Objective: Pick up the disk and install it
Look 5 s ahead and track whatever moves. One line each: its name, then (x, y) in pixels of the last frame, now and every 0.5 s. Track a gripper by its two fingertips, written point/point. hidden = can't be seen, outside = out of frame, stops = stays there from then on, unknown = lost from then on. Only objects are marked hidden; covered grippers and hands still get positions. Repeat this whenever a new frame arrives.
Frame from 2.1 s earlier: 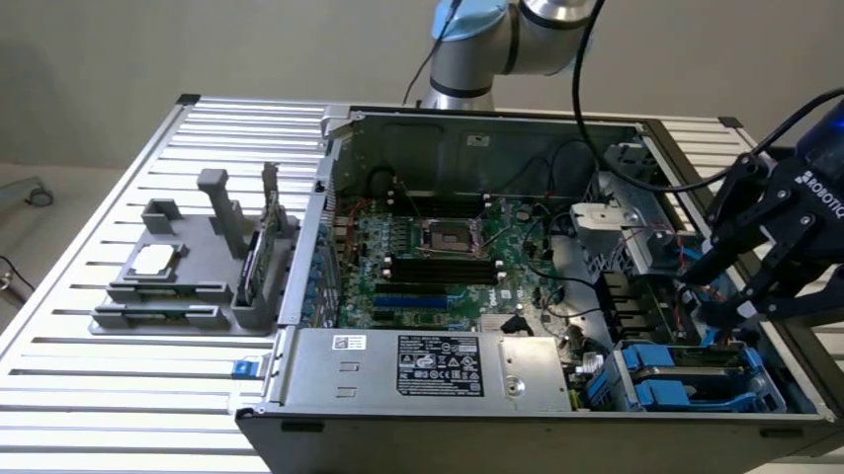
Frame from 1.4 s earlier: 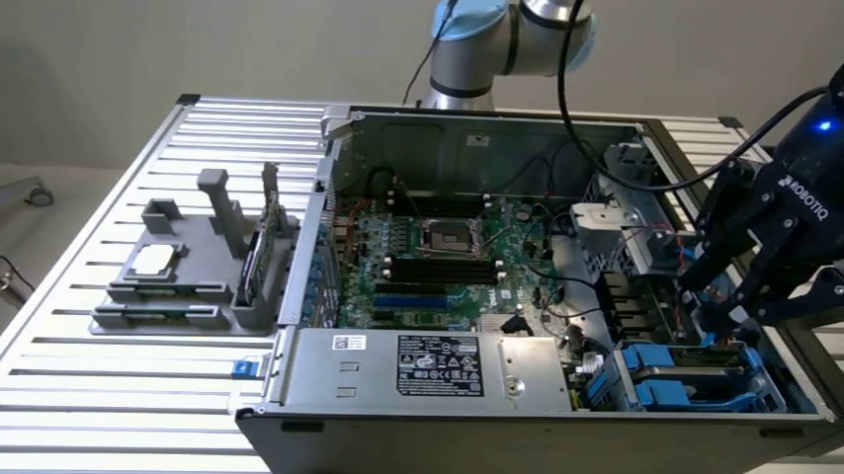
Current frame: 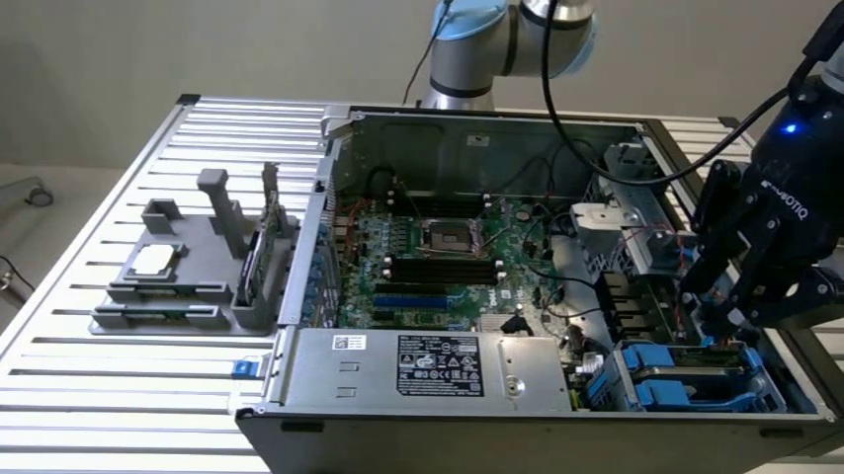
gripper: (711, 334)/(690, 295) (714, 335)/(693, 296) (711, 337)/(691, 298) (711, 338)/(691, 299) (706, 333)/(692, 305) (701, 324)/(696, 314) (700, 325)/(695, 315) (697, 329)/(692, 319) (696, 337)/(691, 327) (695, 345)/(690, 335) (693, 348)/(688, 337)

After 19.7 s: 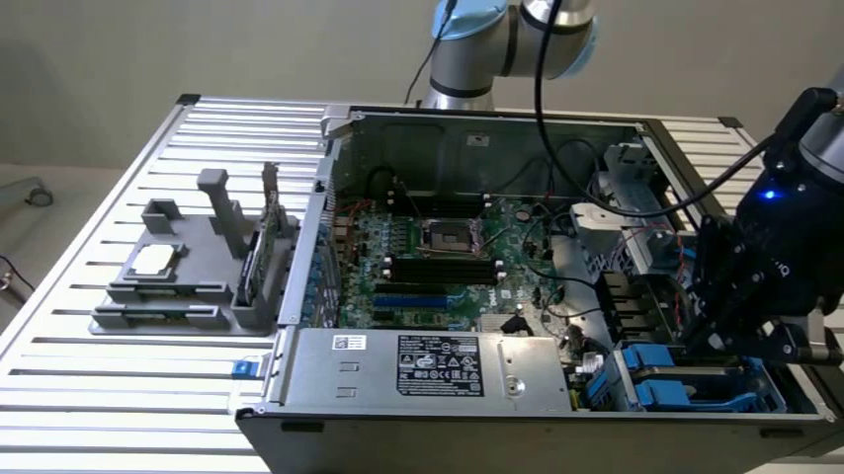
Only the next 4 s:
gripper: (696, 352)/(694, 345) (696, 353)/(693, 347) (695, 354)/(692, 348) (696, 355)/(692, 345) (710, 356)/(697, 327) (706, 357)/(693, 328) (691, 359)/(680, 331) (670, 345)/(669, 341) (667, 343)/(667, 342)

